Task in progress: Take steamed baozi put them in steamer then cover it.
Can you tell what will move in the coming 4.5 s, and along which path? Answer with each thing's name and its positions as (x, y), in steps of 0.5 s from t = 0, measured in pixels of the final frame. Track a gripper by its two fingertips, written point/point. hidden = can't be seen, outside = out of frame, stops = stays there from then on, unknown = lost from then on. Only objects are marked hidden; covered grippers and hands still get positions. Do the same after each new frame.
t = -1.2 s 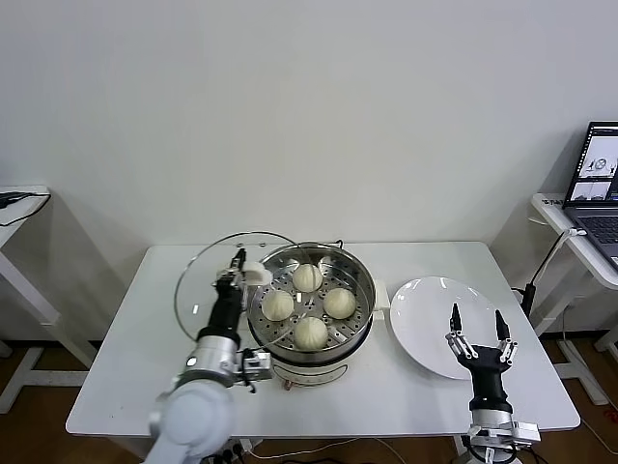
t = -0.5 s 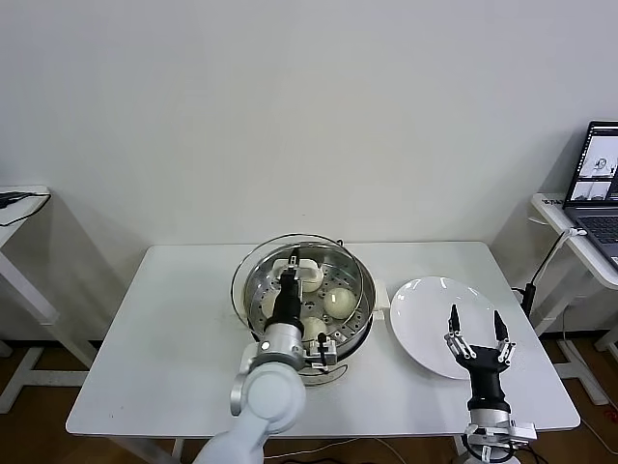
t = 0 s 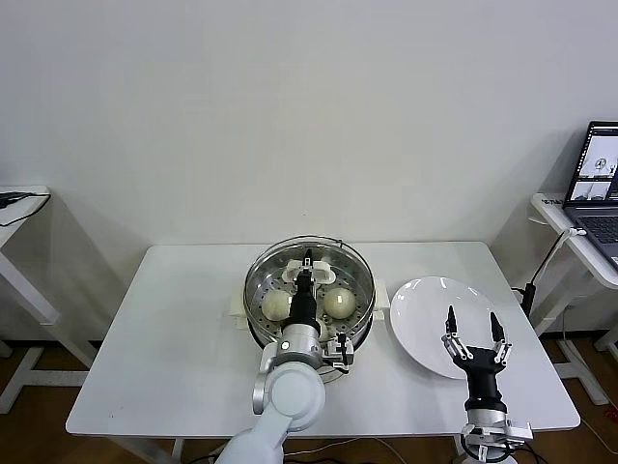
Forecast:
robot's left gripper: (309, 249)/(309, 253) (311, 249)/(311, 253) (312, 253)/(312, 257) (312, 256)/(312, 260) (313, 258)/(313, 262) (313, 259)/(313, 267) (307, 260)/(310, 284) (212, 252)/(245, 277) (144, 278)/(194, 291) (126, 289)/(181, 297)
robot's right gripper: (497, 316)/(456, 309) (493, 316)/(452, 310) (491, 316)/(450, 310) (491, 315)/(450, 309) (492, 315)/(450, 309) (491, 314)/(450, 308) (492, 314)/(451, 309) (490, 308)/(449, 304) (481, 284)/(438, 284) (480, 281)/(436, 280)

